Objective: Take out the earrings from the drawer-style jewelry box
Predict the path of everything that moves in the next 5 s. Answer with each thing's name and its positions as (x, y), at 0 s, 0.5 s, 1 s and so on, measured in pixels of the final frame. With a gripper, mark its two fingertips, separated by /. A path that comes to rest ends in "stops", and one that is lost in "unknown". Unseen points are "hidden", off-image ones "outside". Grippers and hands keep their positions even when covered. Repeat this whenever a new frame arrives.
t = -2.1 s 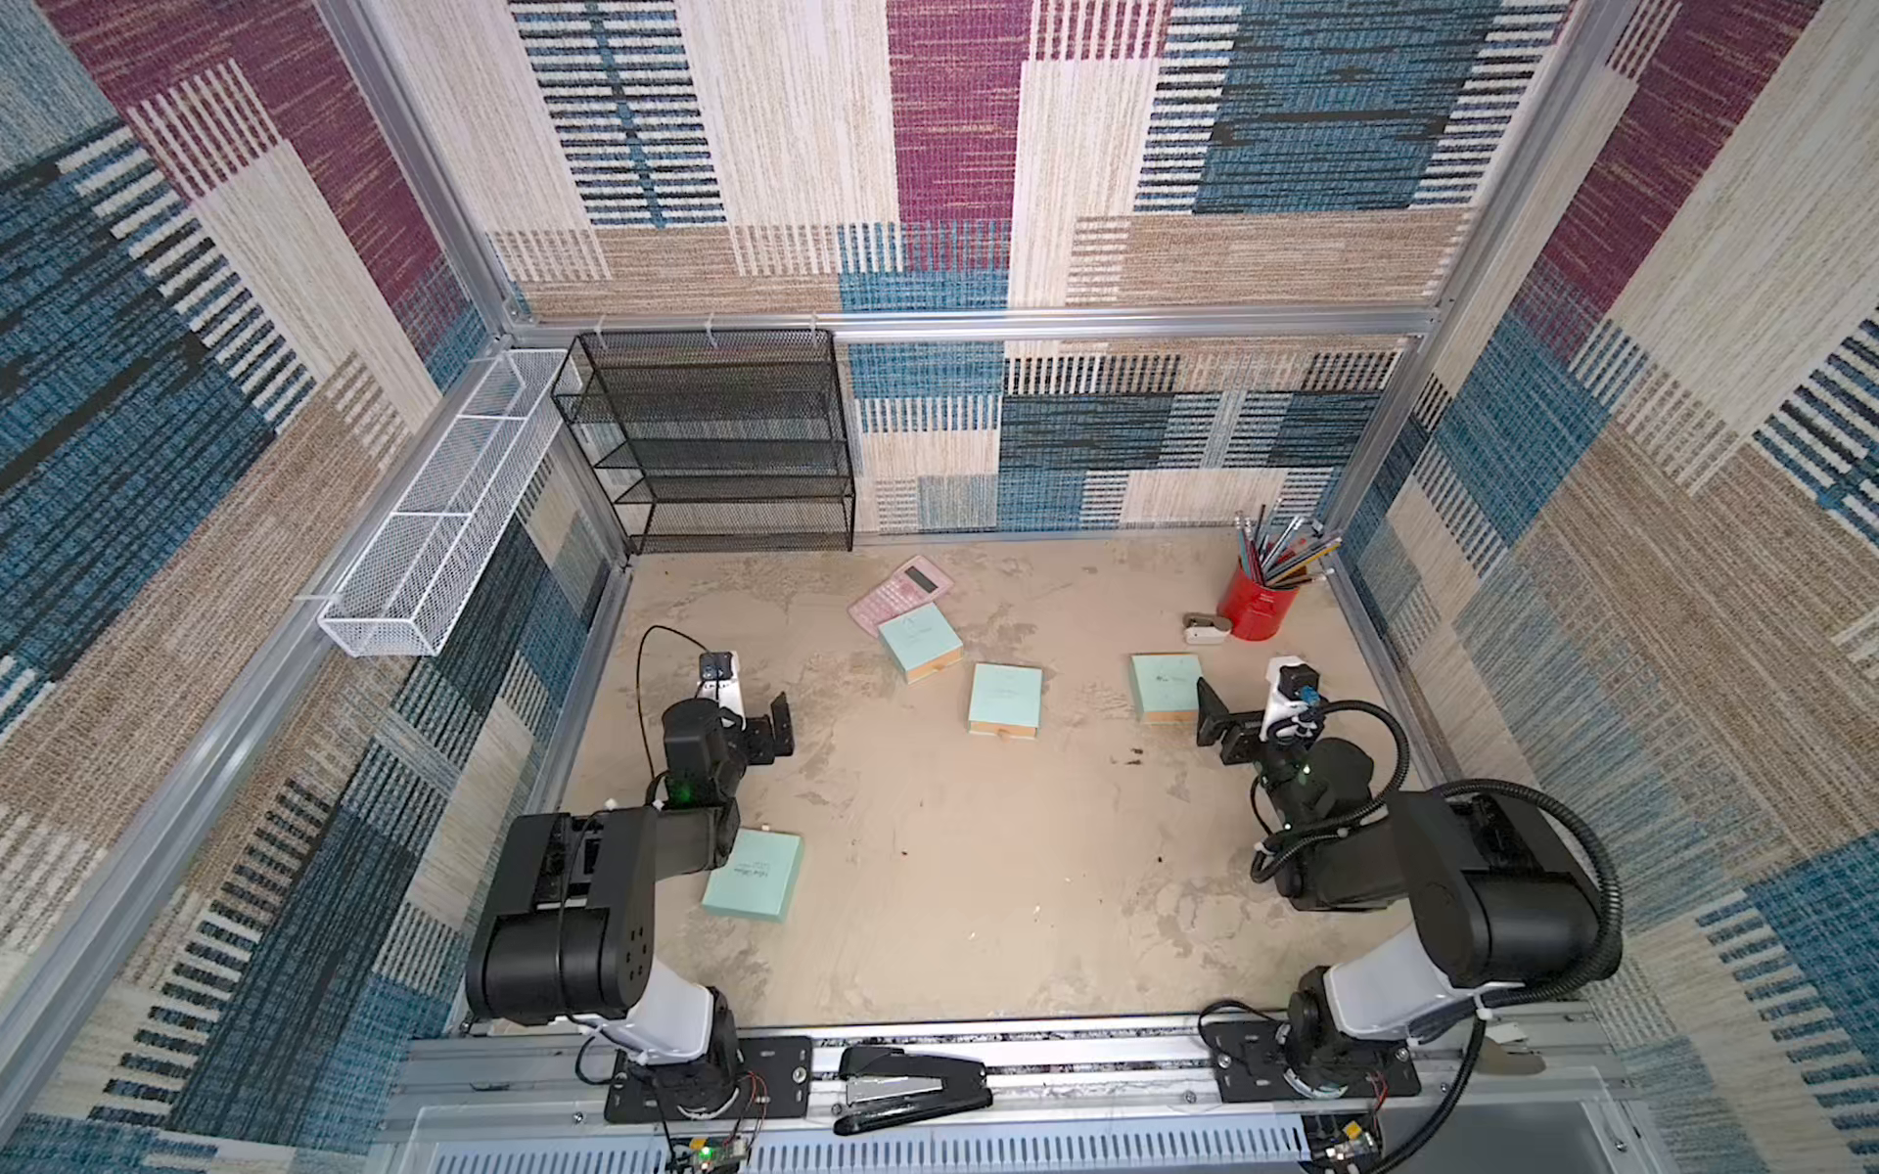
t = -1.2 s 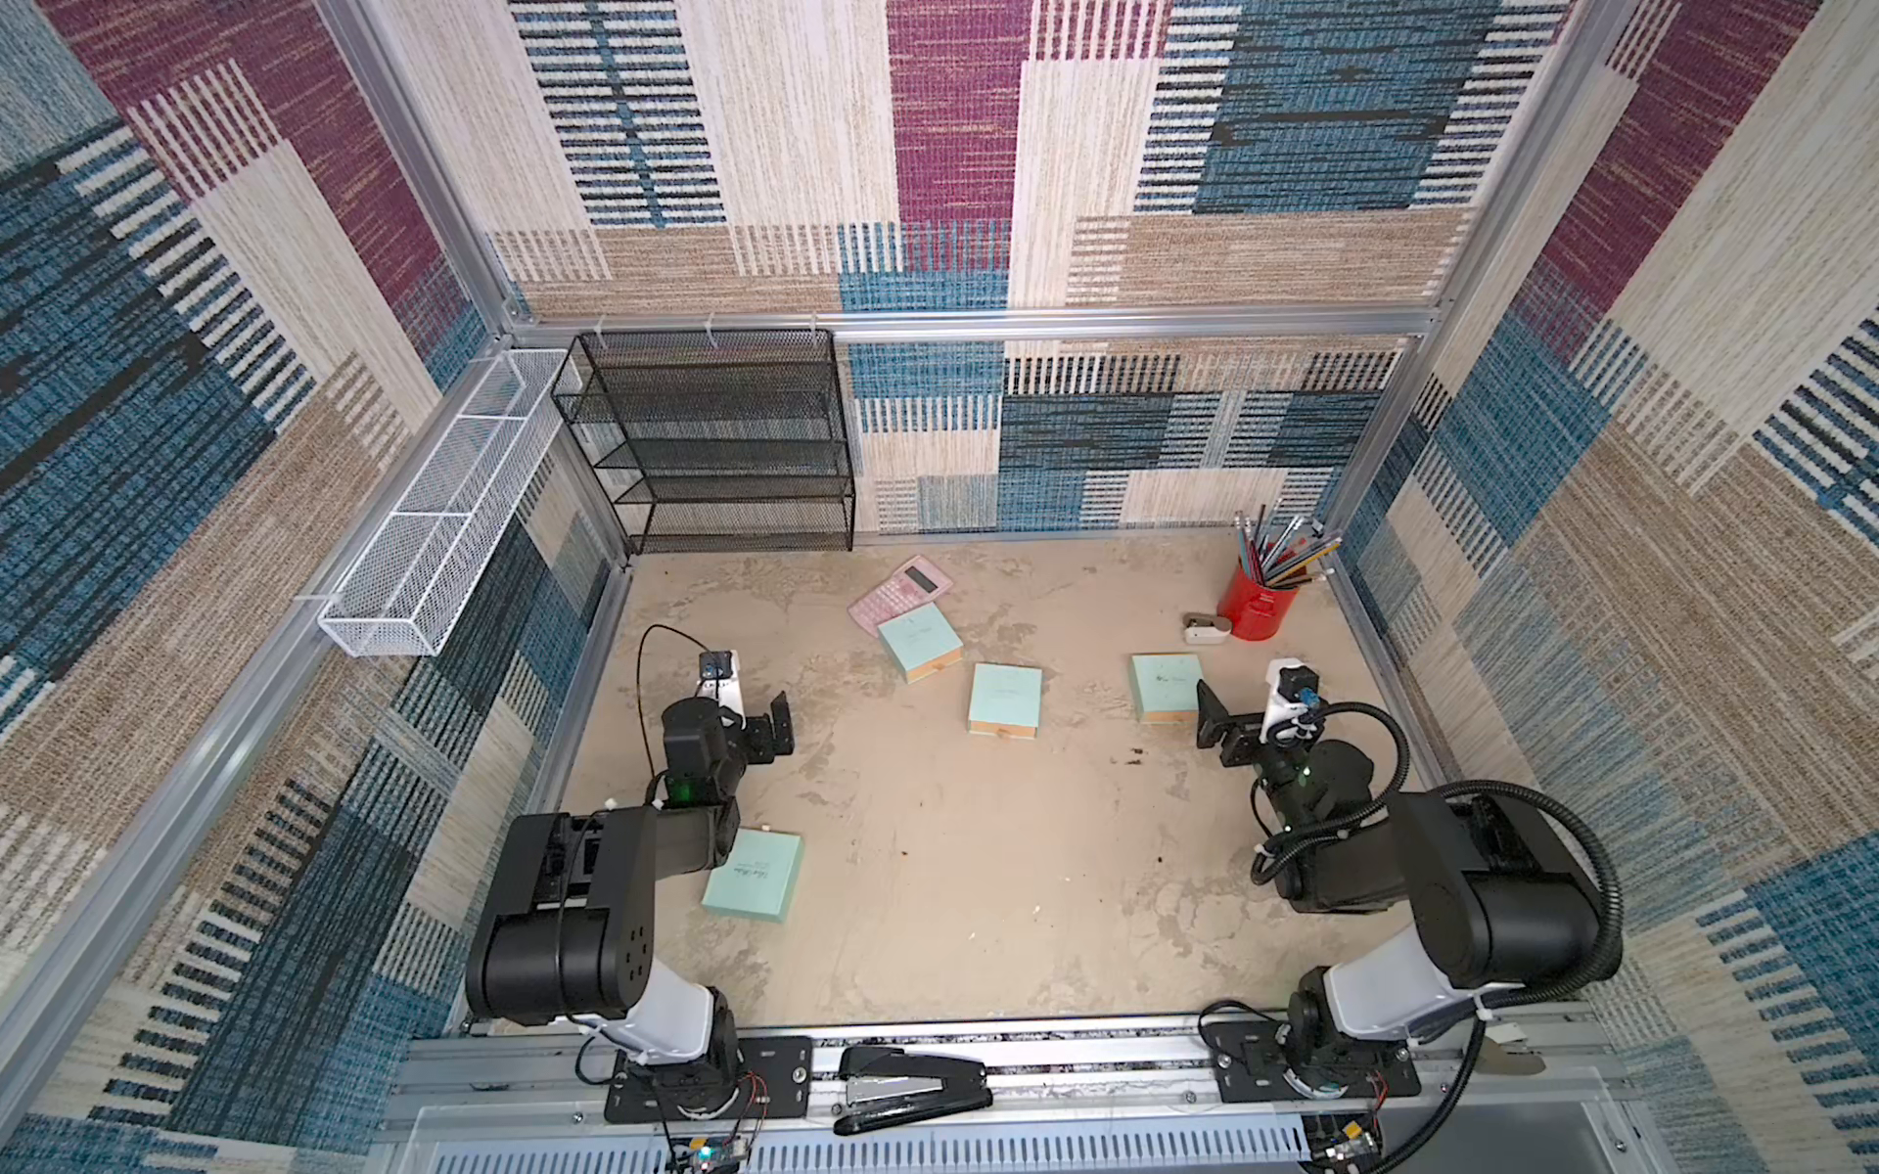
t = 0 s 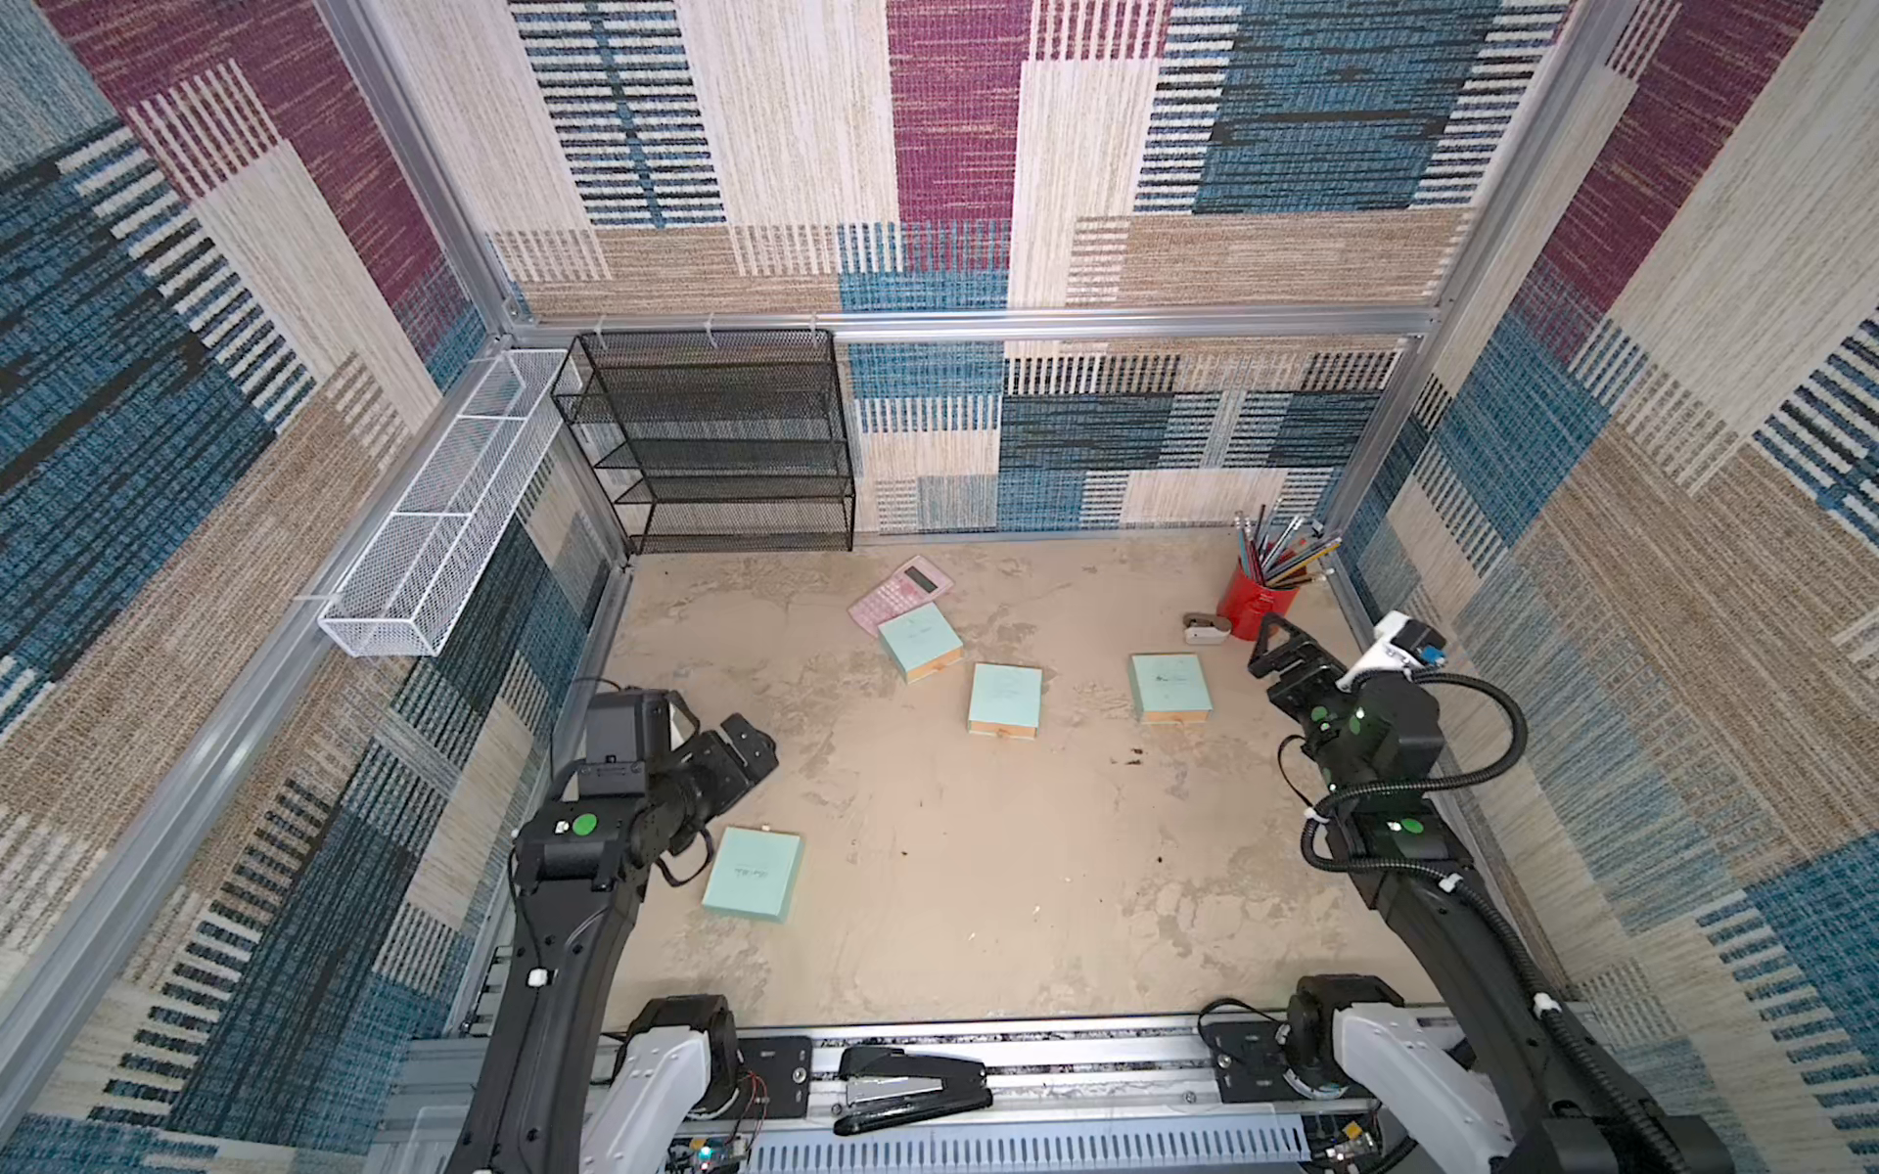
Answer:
mint green drawer-style jewelry box: (752, 872) (752, 872) (767, 859) (802, 828) (819, 826) (823, 827) (846, 841) (895, 848) (950, 844) (988, 835) (998, 834)
robot's left gripper: (708, 801)/(769, 744) (737, 922)/(777, 842) (723, 886)/(758, 809) (768, 796)/(805, 733) (749, 772)/(793, 713) (787, 793)/(815, 764) (812, 830)/(841, 801) (855, 856)/(885, 829) (930, 828)/(960, 805) (947, 814)/(976, 791) (971, 808)/(994, 792)
robot's right gripper: (1265, 616)/(1315, 657) (1030, 698)/(1083, 694) (1002, 695)/(1050, 685) (1007, 707)/(1055, 696) (1004, 756)/(1044, 747) (921, 828)/(933, 824) (914, 841)/(928, 839) (930, 851)/(945, 849) (977, 875)/(992, 874) (1023, 840)/(1047, 844) (1050, 831)/(1068, 836)

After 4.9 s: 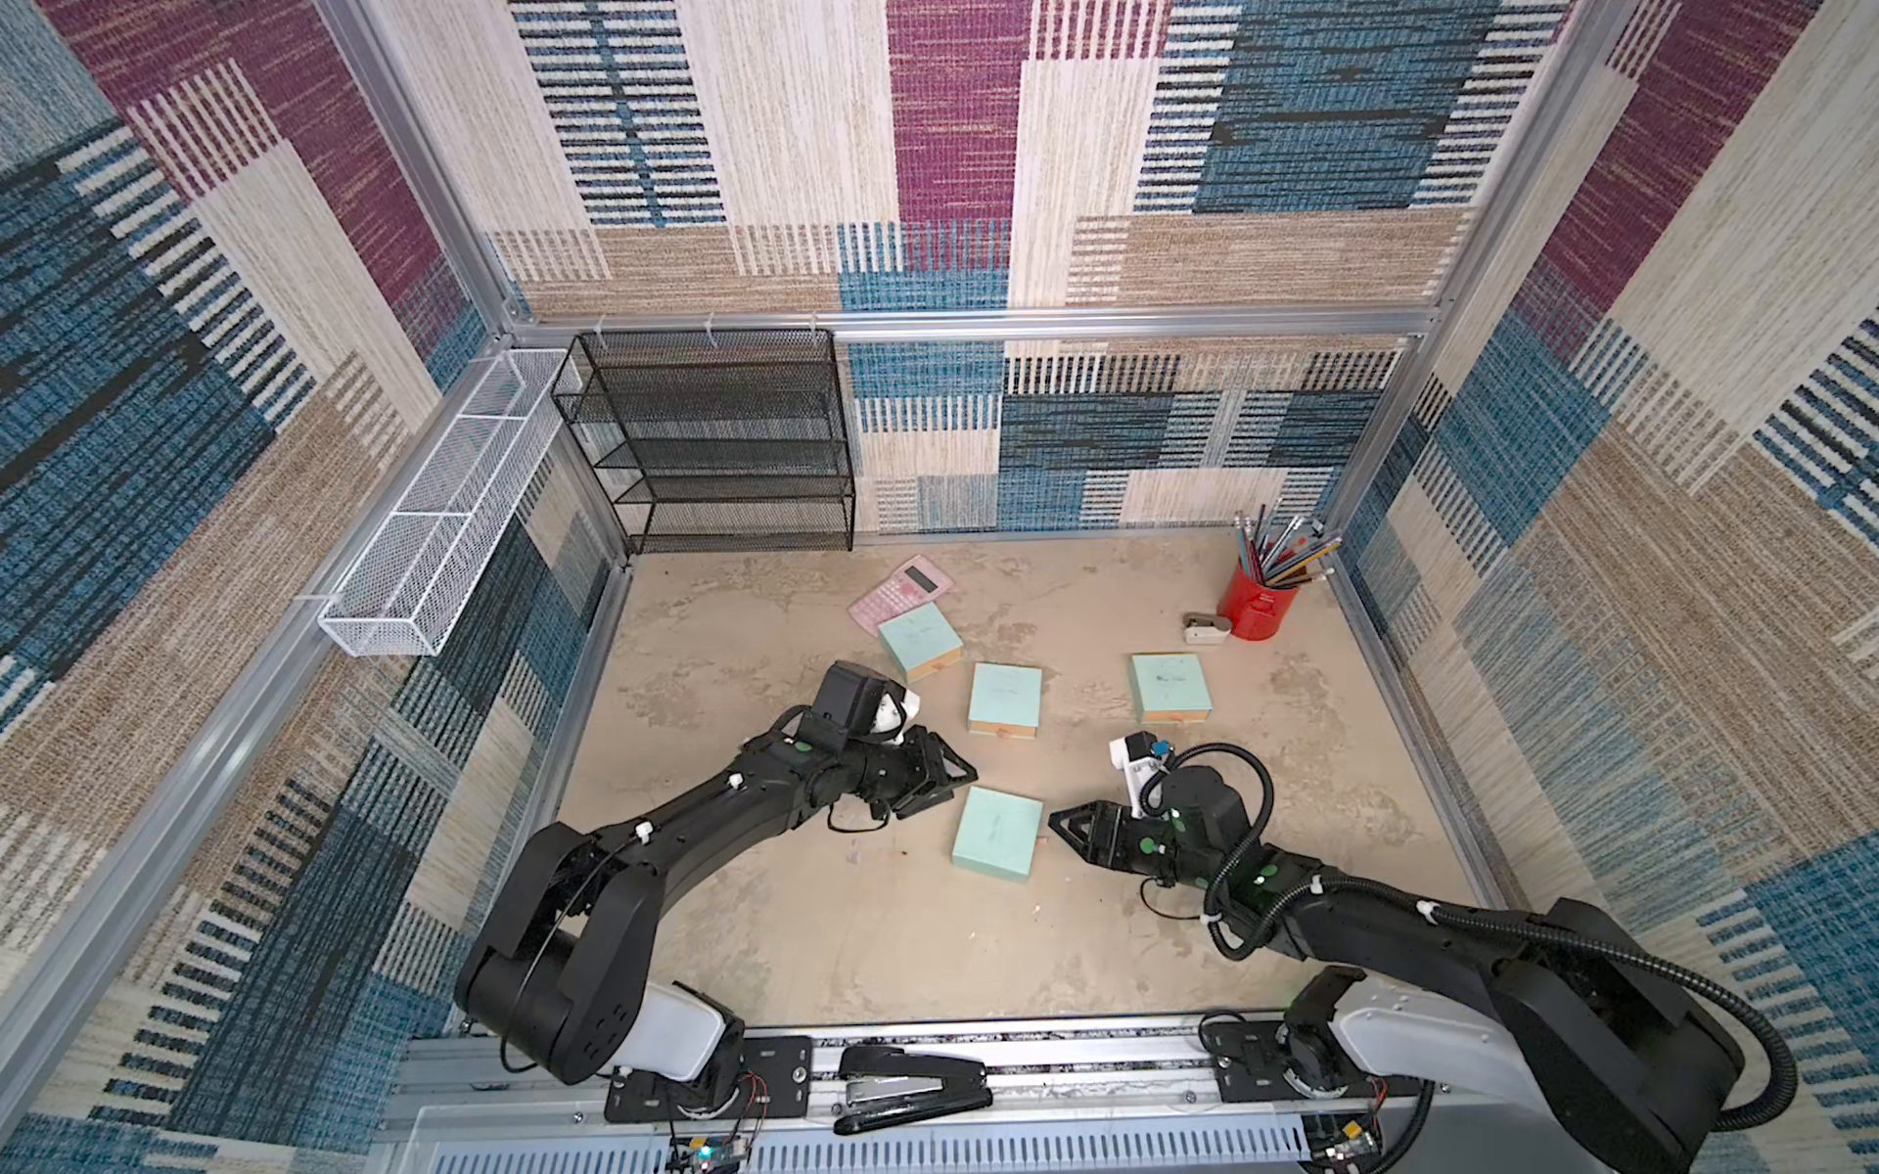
robot's left gripper: (955, 793)/(978, 777) (994, 834)/(1030, 803) stops

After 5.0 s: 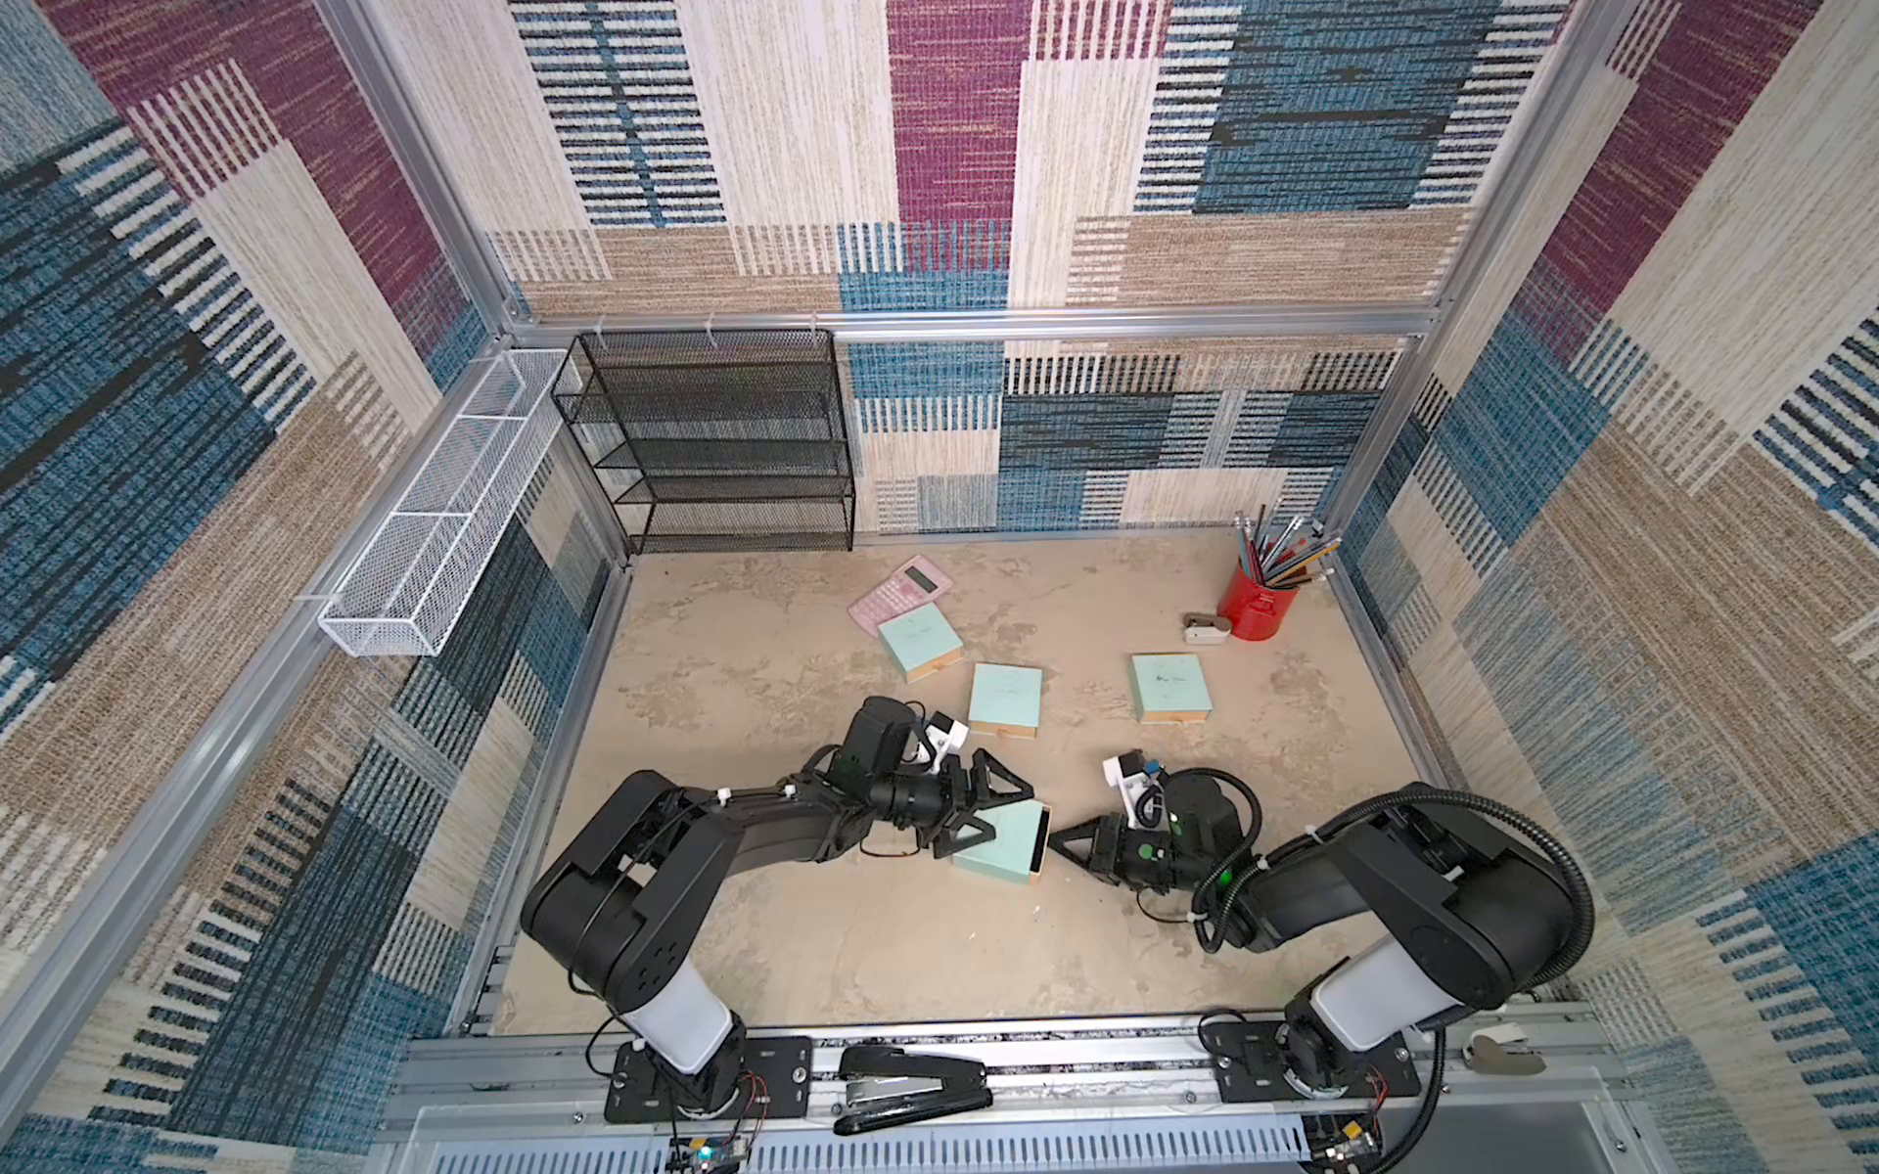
robot's left gripper: (993, 831)/(1029, 794) (988, 831)/(1025, 793) (986, 831)/(1024, 794) (986, 831)/(1024, 793) (986, 831)/(1024, 793) (988, 830)/(1025, 792) (988, 829)/(1025, 791) (988, 827)/(1025, 790) (951, 808)/(1011, 788) (945, 833)/(1018, 838) (973, 819)/(1029, 826)

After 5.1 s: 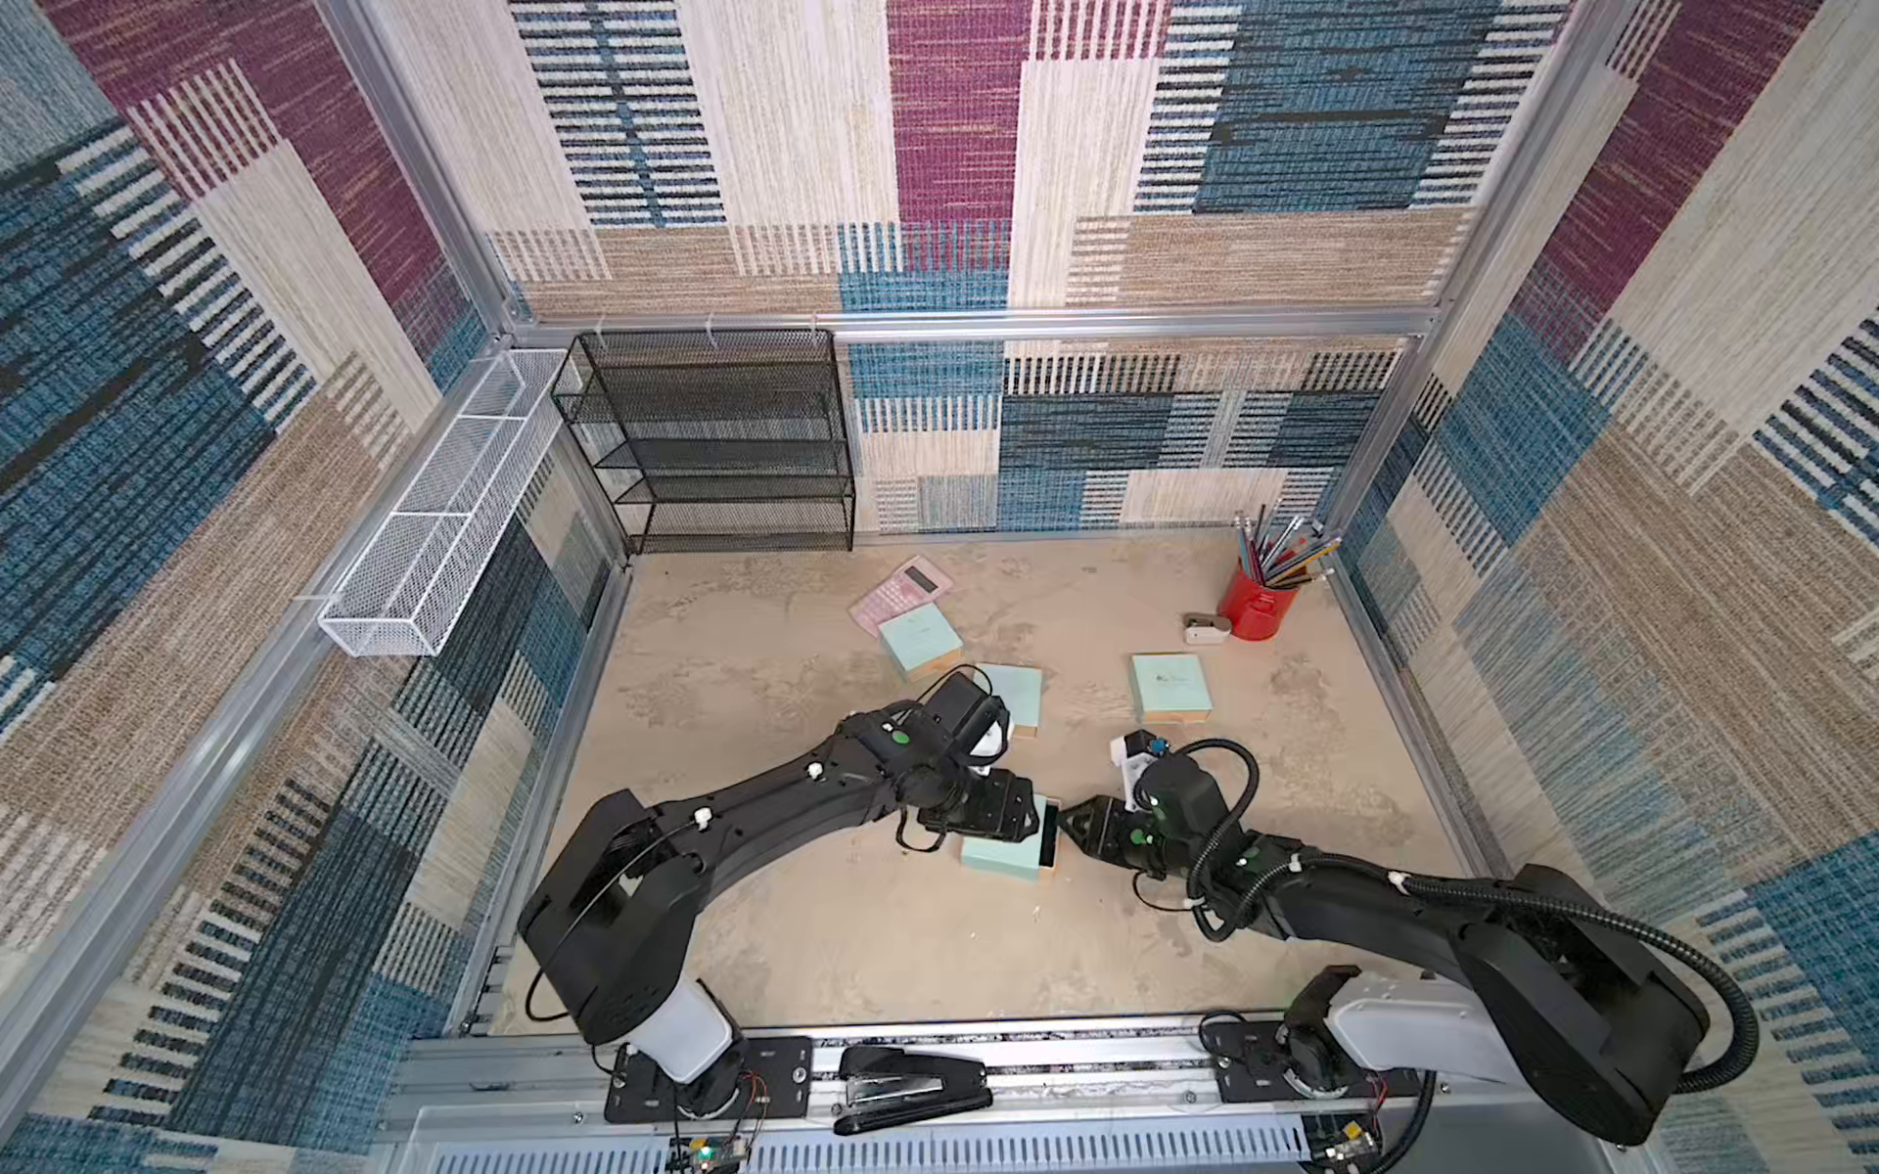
mint green drawer-style jewelry box: (1010, 836) (1010, 834) (1009, 834) (1006, 834) (1018, 834) (1026, 834) (1035, 834) stops
robot's left gripper: (983, 820)/(1037, 826) (1003, 813)/(1050, 816) (1004, 813)/(1051, 816) (998, 813)/(1057, 817) (1002, 814)/(1063, 817) (1002, 813)/(1063, 816) (1001, 813)/(1062, 816) (1000, 812)/(1061, 814) (1002, 813)/(1063, 815) (1015, 784)/(1070, 780) (954, 764)/(995, 743)
robot's right gripper: (1057, 819)/(1072, 824) (1060, 836)/(1072, 840) (1057, 832)/(1064, 834) (1058, 831)/(1059, 832) (1073, 837)/(1074, 838) (1087, 836)/(1089, 837) (1105, 838)/(1107, 839) (1120, 839)/(1121, 841) (1124, 831)/(1130, 835) (1119, 761)/(1136, 768) (1082, 795)/(1098, 801)

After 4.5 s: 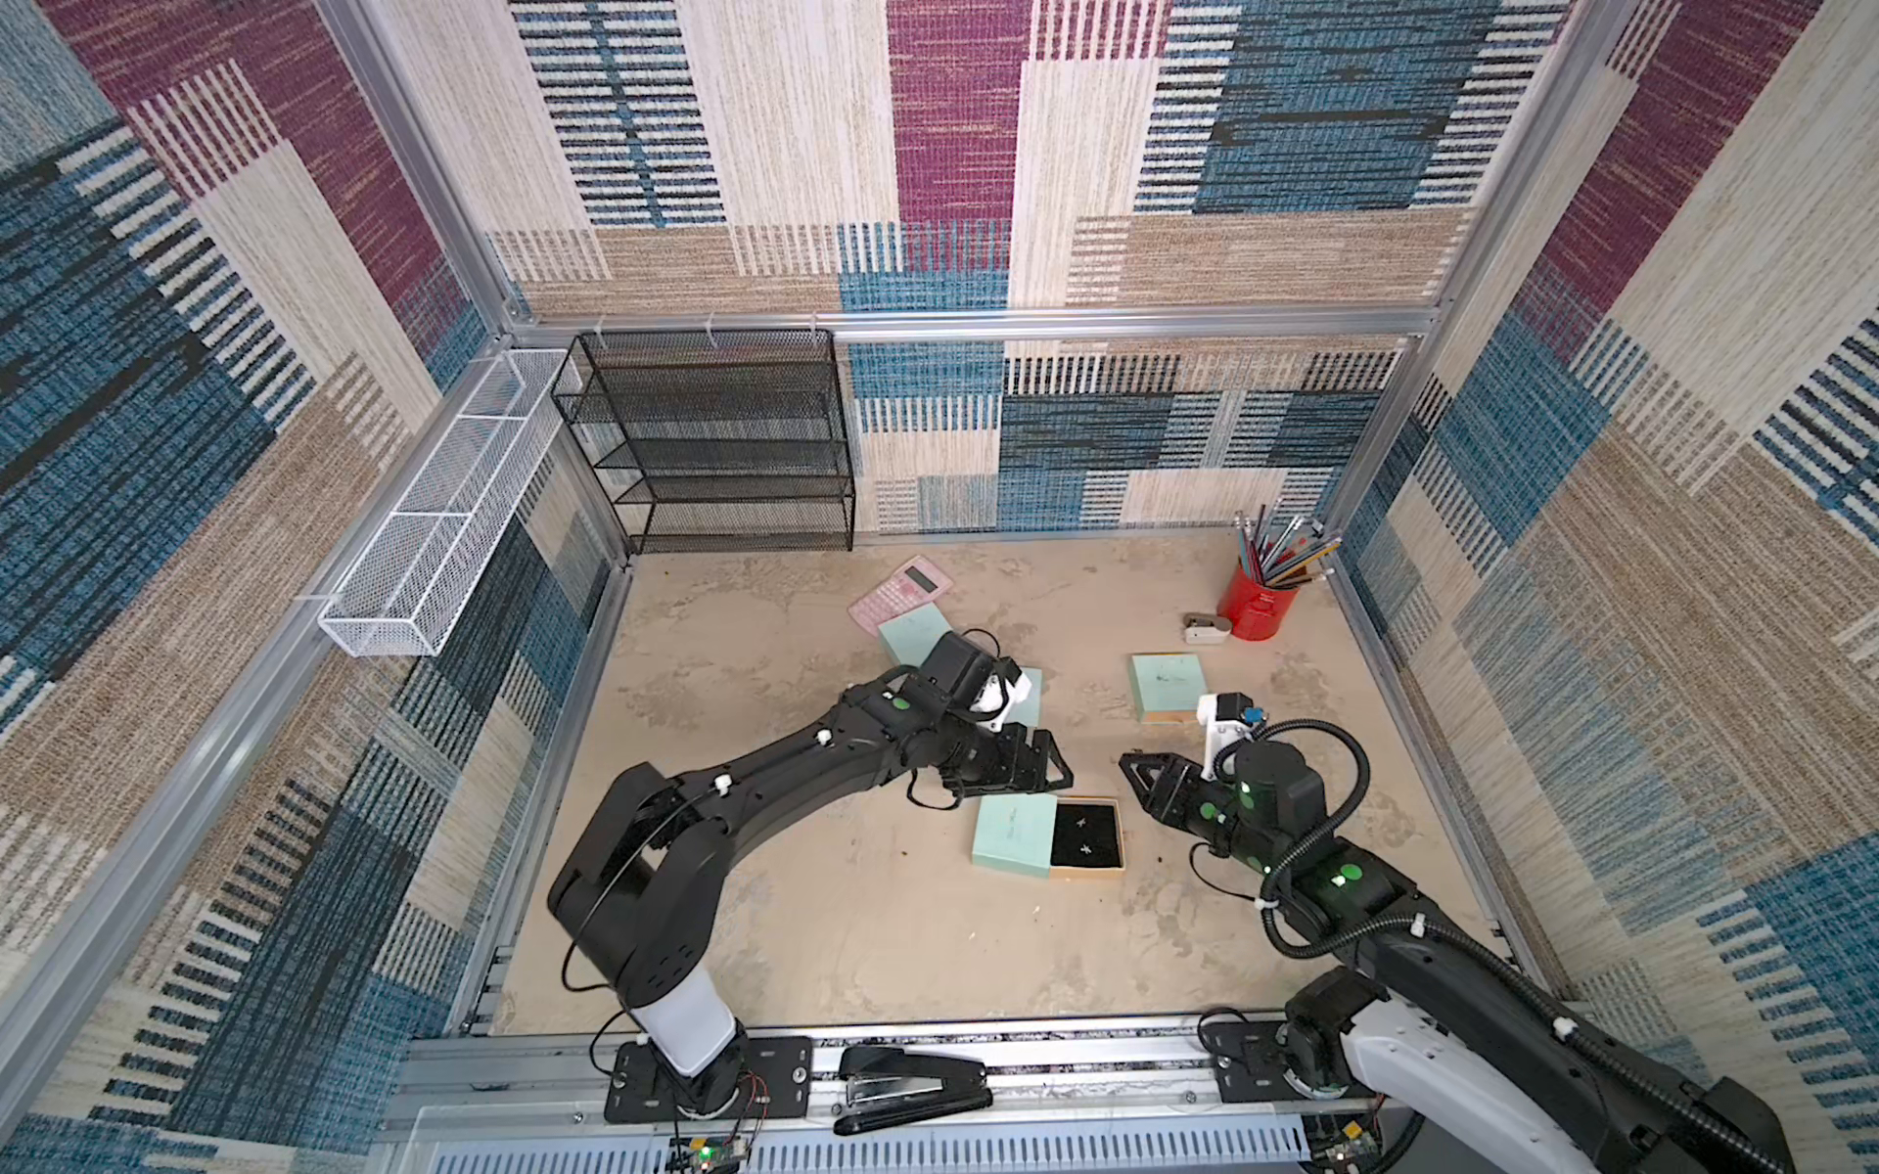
small silver earring: (1080, 825) (1080, 825) (1080, 825) (1080, 825) (1080, 825) (1079, 823) (1079, 811) (1108, 781) (1204, 794) (1251, 804) (1272, 794)
robot's left gripper: (1015, 784)/(1070, 780) (954, 764)/(996, 743) (952, 769)/(994, 762) (951, 775)/(994, 769) (951, 775)/(994, 769) (951, 775)/(994, 769) (951, 776)/(993, 769) (948, 773)/(991, 766) (953, 755)/(996, 750) stops
robot's right gripper: (1119, 761)/(1136, 768) (1082, 795)/(1099, 801) (1078, 813)/(1092, 818) (1077, 821)/(1090, 826) (1076, 821)/(1084, 824) (1078, 824)/(1080, 825) (1072, 810)/(1074, 811) (1106, 774)/(1108, 775) (1206, 799)/(1207, 801) (1253, 802)/(1254, 804) (1286, 787)/(1287, 789)

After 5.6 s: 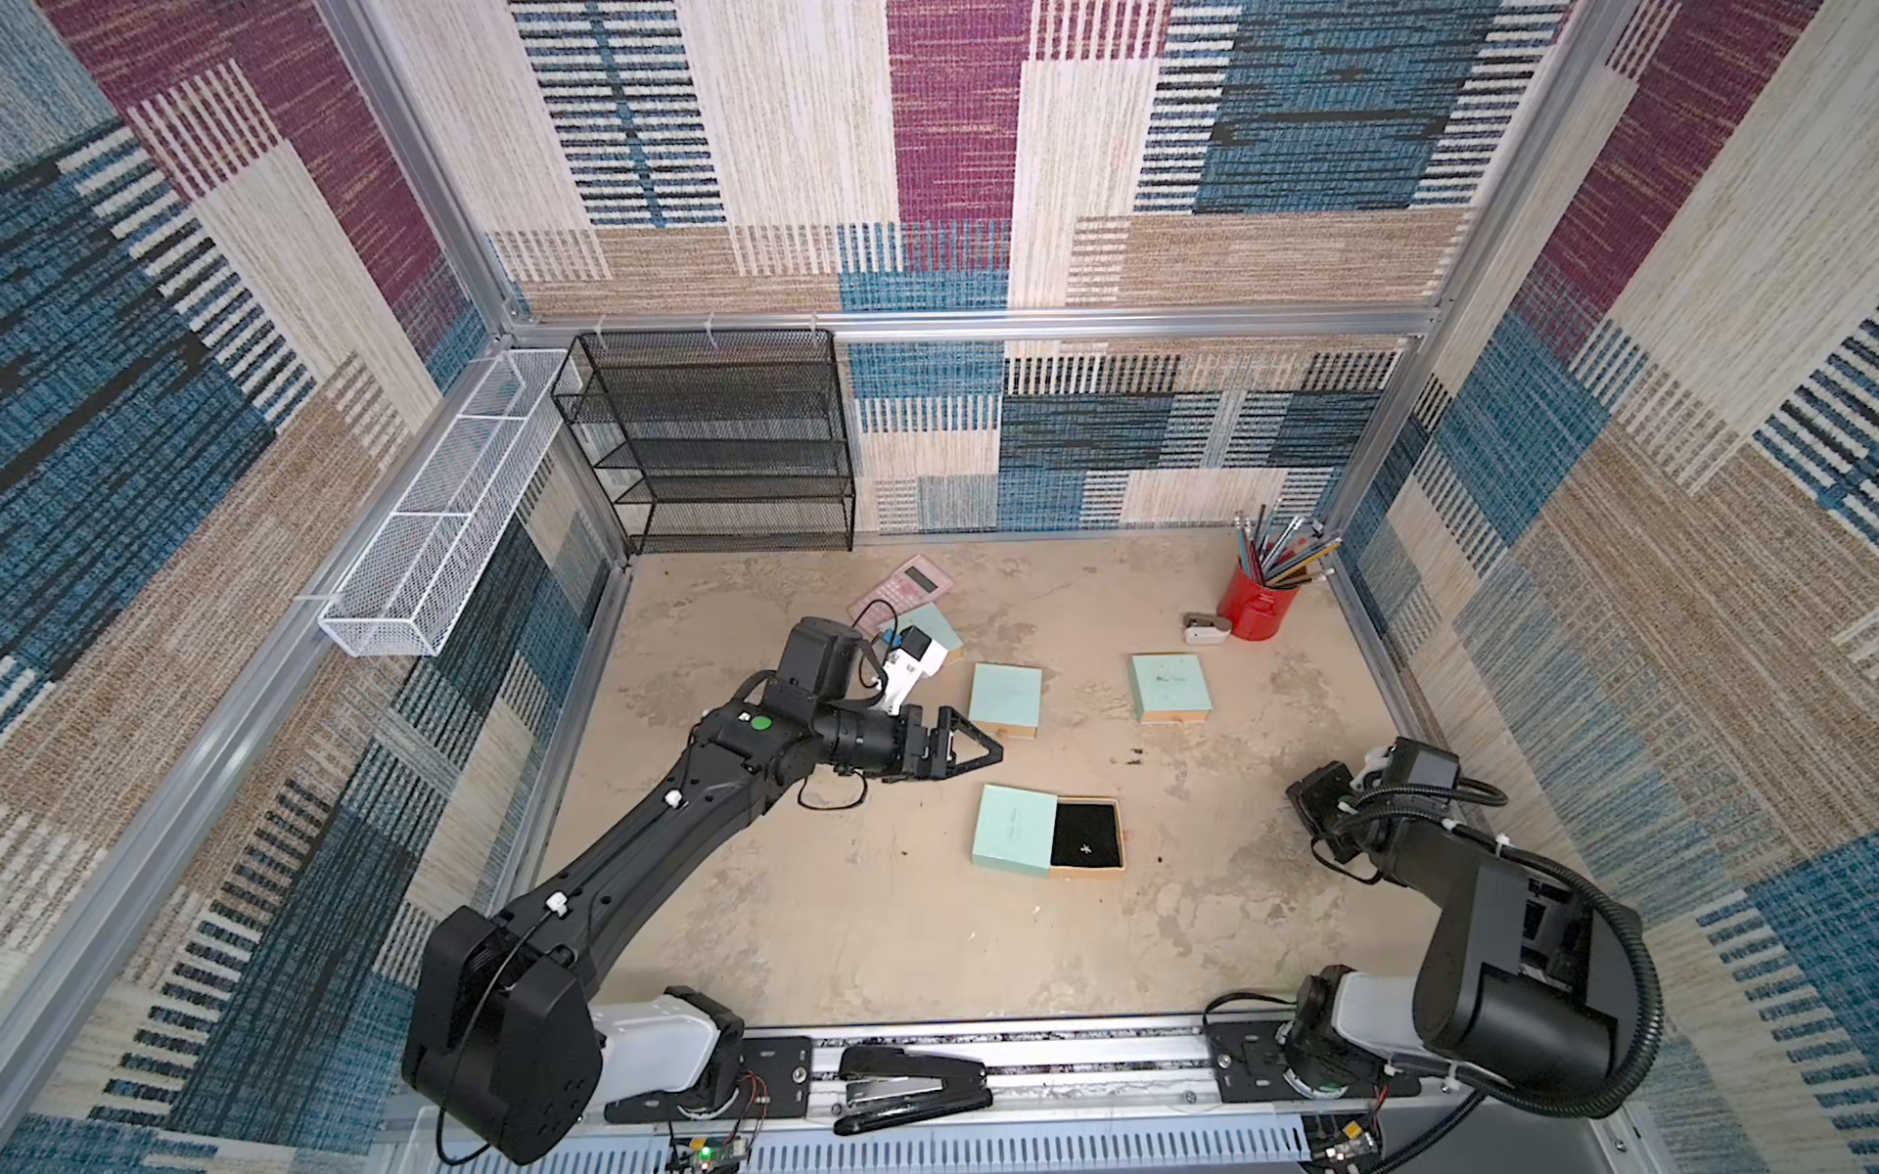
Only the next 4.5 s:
robot's left gripper: (957, 759)/(1001, 755) (956, 759)/(1000, 754) (958, 760)/(1001, 755) (987, 800)/(1027, 782) (1010, 814)/(1052, 788) (1017, 821)/(1059, 794) stops
robot's right gripper: (1290, 790)/(1291, 792) (1293, 775)/(1300, 786) (1265, 714)/(1282, 729) (1102, 804)/(1120, 808) (1083, 836)/(1103, 840) (1079, 842)/(1102, 845) (1073, 842)/(1095, 845) (1072, 847)/(1092, 849) (1071, 850)/(1086, 851) (1075, 835)/(1090, 836)

